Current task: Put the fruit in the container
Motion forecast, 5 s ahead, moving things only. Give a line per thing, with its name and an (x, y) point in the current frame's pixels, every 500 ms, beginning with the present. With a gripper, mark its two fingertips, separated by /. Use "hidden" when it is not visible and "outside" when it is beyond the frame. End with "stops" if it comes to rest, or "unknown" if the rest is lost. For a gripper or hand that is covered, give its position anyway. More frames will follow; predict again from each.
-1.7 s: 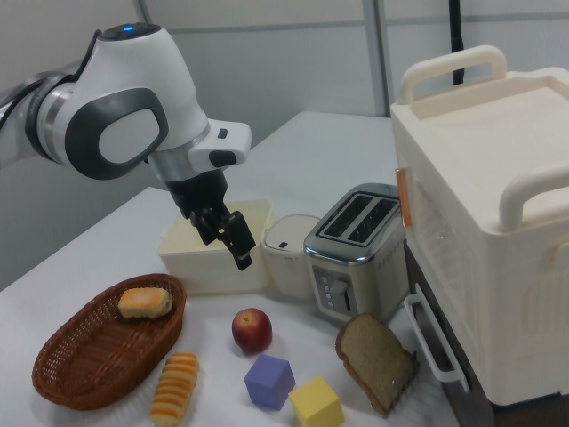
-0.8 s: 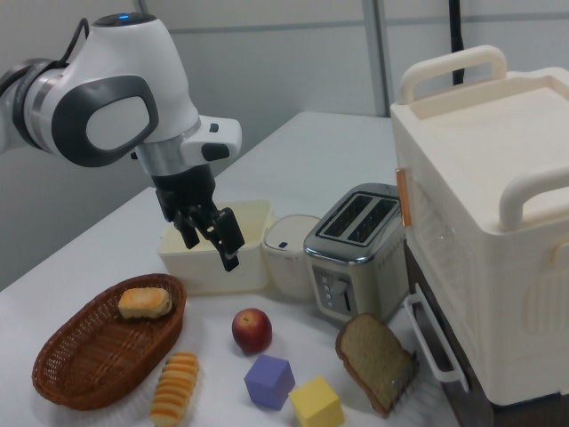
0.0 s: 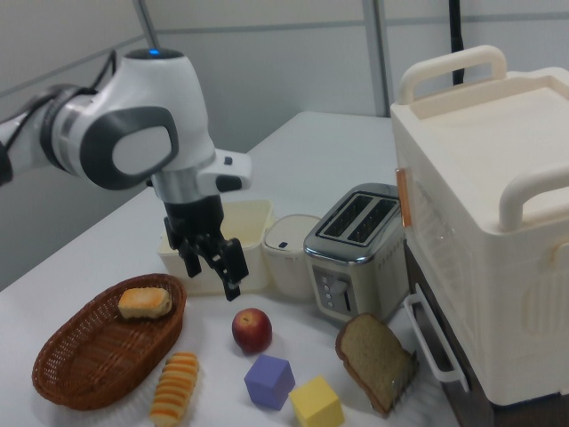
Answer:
red apple: (252, 331) (252, 331) (252, 331) (252, 331) (252, 331) (252, 331) (252, 331) (252, 331) (253, 331) (254, 332) (251, 311)
gripper: (233, 296)/(198, 275) (244, 310)/(209, 289) (257, 313)/(223, 293) (263, 314)/(228, 299) (271, 309)/(239, 296) (256, 316)/(225, 303) (254, 323)/(223, 312) (258, 320)/(227, 309) (262, 322)/(231, 312) (268, 330)/(237, 321) (271, 337)/(244, 331)

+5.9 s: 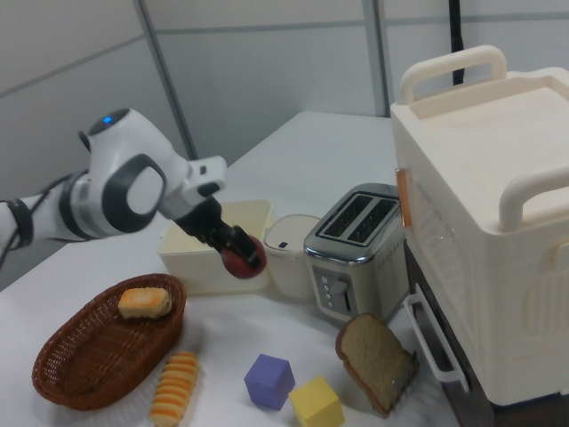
red apple: (244, 257) (222, 227) (223, 219) (229, 216) (227, 223) (224, 232) (225, 241) (230, 250) (233, 254) stops
gripper: (257, 265)/(232, 256) (236, 232)/(210, 225) (228, 222)/(202, 219) (241, 215)/(217, 218) (237, 223)/(213, 227) (233, 233)/(209, 236) (234, 231)/(207, 235) (238, 221)/(211, 224) (204, 220)/(177, 216) (232, 256)/(208, 234) (232, 270)/(205, 247)

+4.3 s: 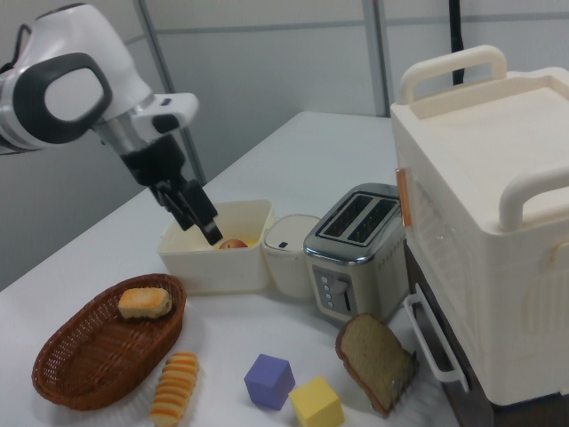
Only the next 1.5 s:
gripper: (216, 240)/(191, 228) (237, 267)/(211, 243) (230, 271)/(204, 249) (235, 272)/(206, 251)

